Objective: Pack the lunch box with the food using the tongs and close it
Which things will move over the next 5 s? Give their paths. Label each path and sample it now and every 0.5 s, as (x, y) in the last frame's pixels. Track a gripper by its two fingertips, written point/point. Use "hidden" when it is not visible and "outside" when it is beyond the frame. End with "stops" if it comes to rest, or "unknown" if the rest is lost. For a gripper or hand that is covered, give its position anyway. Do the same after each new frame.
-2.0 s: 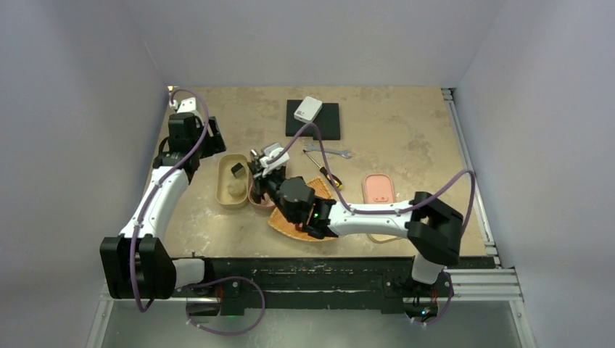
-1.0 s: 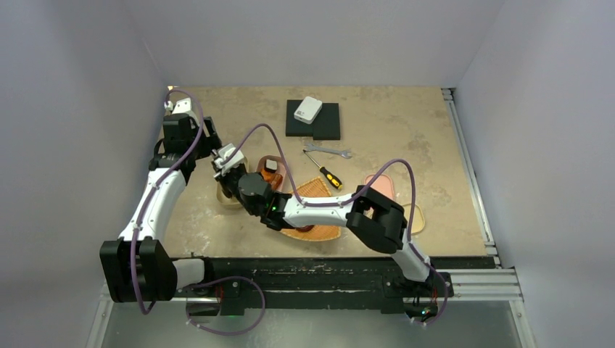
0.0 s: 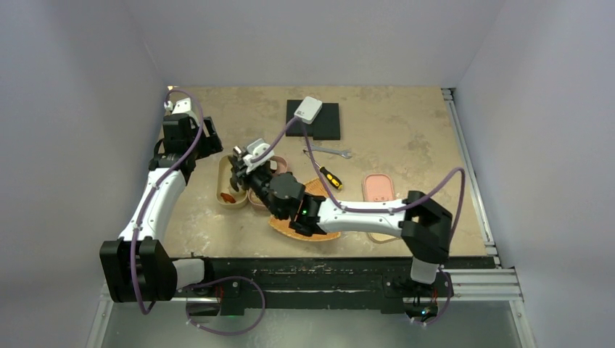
black-tipped metal tongs: (236, 169) (282, 186) (307, 199) (309, 200) (311, 200) (312, 197) (314, 196) (315, 196) (316, 195) (336, 181) (349, 169)
robot's left gripper: (198, 147)/(219, 141) (199, 149)/(221, 143) (202, 149)/(223, 144) (205, 151)/(226, 145) (207, 150)/(228, 145) (208, 150)/(229, 145) (208, 150)/(229, 145) (208, 150)/(229, 145) (229, 155)/(249, 154) (259, 191)/(274, 193) (296, 184)/(309, 190)
robot's right gripper: (230, 155)/(235, 152) (278, 173)/(284, 171) (310, 187)/(315, 186) (315, 183)/(321, 184) (317, 181)/(323, 183) (319, 175)/(326, 177) (318, 177)/(325, 178) (321, 179)/(326, 180) (323, 174)/(328, 175) (344, 155)/(349, 157) (354, 147)/(359, 148)

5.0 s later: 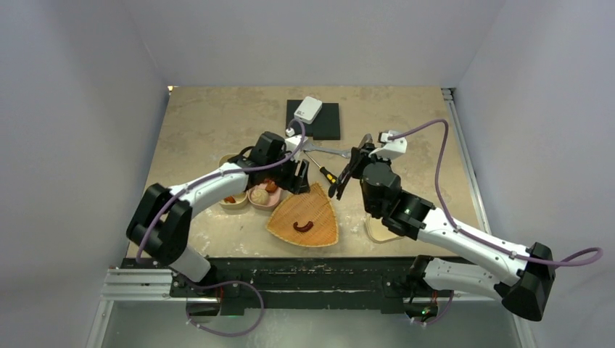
black-tipped metal tongs: (350, 168) (353, 168) (352, 170) (350, 169) (345, 166) (338, 166) (331, 174) (321, 177) (317, 181) (314, 185) (316, 180)
dark red octopus tentacle: (303, 227) (303, 227) (322, 224) (321, 215) (323, 200) (322, 204) (321, 204) (320, 204) hidden hidden (319, 205)
triangular wicker tray: (304, 216) (304, 216) (316, 216) (315, 210) (316, 200) (317, 206) stops
robot's left gripper: (297, 183)/(309, 190) (305, 185)/(314, 193) (312, 191)/(314, 193) (298, 181)/(301, 182) (293, 178)/(296, 178) (289, 182)/(298, 183) (285, 155)/(303, 158) (263, 147)/(284, 149) (262, 146)/(283, 148) (261, 145)/(282, 147) (252, 139)/(274, 140)
robot's right gripper: (355, 147)/(360, 148) (358, 147)/(363, 148) (356, 149)/(361, 150) (353, 150)/(358, 150) (346, 146)/(351, 146) (338, 147)/(343, 147) (329, 158)/(334, 157) (320, 160)/(325, 159) (313, 160)/(319, 158) (308, 164)/(314, 162) (312, 158)/(317, 156)

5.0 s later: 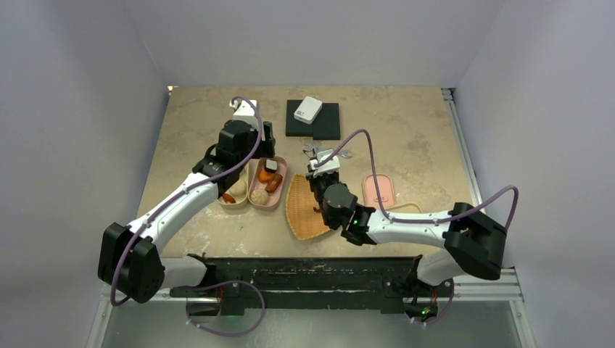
black-tipped metal tongs: (316, 180) (314, 185) (314, 186) (314, 186) (316, 181) (318, 174) (292, 159) (252, 152) (233, 155) (225, 159) (223, 157)
dark red octopus tentacle: (319, 205) (318, 206) (318, 206) (316, 207) (314, 204) (311, 199) (284, 185) (245, 178) (230, 182) (225, 185) (226, 186)
robot's left gripper: (252, 138)/(274, 140) (252, 139)/(274, 140) (252, 139)/(274, 140) (252, 139)/(274, 140) (252, 139)/(274, 140) (248, 137)/(270, 139) (212, 131)/(234, 128) (199, 128)/(223, 123) (189, 127)/(213, 121) stops
robot's right gripper: (312, 158)/(317, 157) (312, 163)/(317, 162) (311, 163)/(318, 161) (314, 164)/(316, 163) (317, 162)/(319, 161) (319, 158)/(322, 157) (289, 141)/(293, 141) (247, 135)/(250, 134) (227, 140)/(230, 139) (219, 143)/(222, 142) (216, 141)/(221, 139)

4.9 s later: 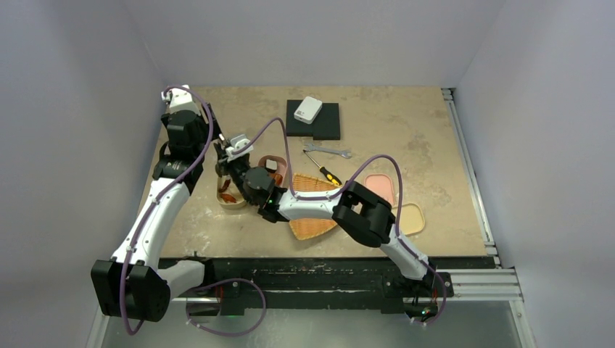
black-tipped metal tongs: (223, 158) (228, 156) (263, 147) (315, 130) (334, 134) (352, 138) (365, 140) stops
robot's left gripper: (188, 127)/(212, 120) (189, 127)/(213, 121) (188, 127)/(212, 121) (202, 129)/(225, 125) (212, 128)/(235, 126) (218, 131)/(241, 129) (227, 134)/(249, 134) (242, 137)/(263, 137) (245, 157)/(264, 158) stops
robot's right gripper: (216, 141)/(221, 139) (222, 143)/(226, 141) (254, 132)/(259, 129) (340, 106)/(345, 106) (366, 108)/(370, 108) (362, 118)/(366, 118) (358, 118)/(376, 118) (361, 97)/(384, 98) (365, 154)/(386, 158) (391, 185)/(410, 194) (404, 192)/(413, 202)

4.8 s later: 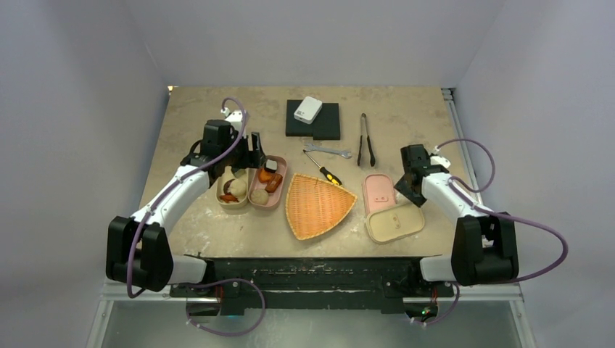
beige lunch box lid: (395, 222) (395, 223) (396, 223) (397, 217) (391, 181) (365, 159) (332, 141) (323, 137) (319, 150) (316, 163) (315, 165)
robot's left gripper: (247, 157)/(266, 159) (246, 156)/(266, 157) (246, 155)/(265, 156) (246, 154)/(265, 156) (268, 154)/(284, 159) (294, 155)/(301, 165) (305, 154)/(319, 168) (318, 167)/(320, 169) (302, 167)/(305, 169) (292, 166)/(295, 167) (292, 167)/(302, 173)
robot's right gripper: (404, 191)/(416, 201) (405, 193)/(413, 203) (404, 197)/(410, 204) (403, 196)/(403, 196) (403, 161)/(403, 161) (354, 129)/(354, 129) (324, 125)/(324, 125) (320, 120)/(320, 120) (312, 120)/(324, 123) (301, 132)/(316, 137) (304, 130)/(318, 135)

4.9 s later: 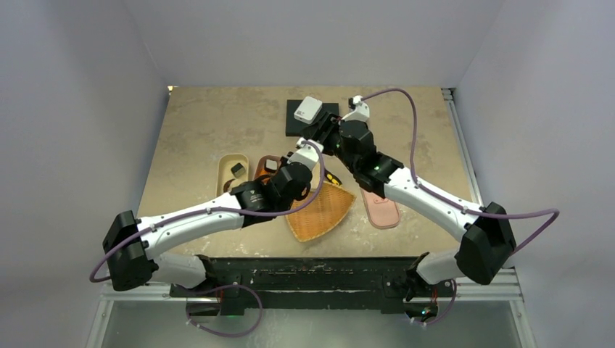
beige lunch box lid: (315, 165) (315, 165) (315, 165) (315, 165) (316, 166) (313, 166) (305, 164) stops
robot's left gripper: (293, 167)/(298, 170) (286, 169)/(302, 174) (301, 173)/(312, 172) (296, 167)/(307, 166) (296, 166)/(306, 164) (303, 163)/(305, 163) (299, 137)/(300, 137) (281, 143)/(282, 143) (297, 150)/(306, 148) (295, 148)/(306, 147) (292, 149)/(301, 149)
robot's right gripper: (303, 129)/(318, 134) (320, 140)/(332, 144) (339, 143)/(355, 145) (341, 149)/(357, 149) (344, 150)/(360, 150) (343, 159)/(360, 158) (337, 155)/(348, 156) (306, 145)/(315, 150) (316, 148)/(331, 156) (325, 158)/(338, 163) (315, 147)/(324, 150)

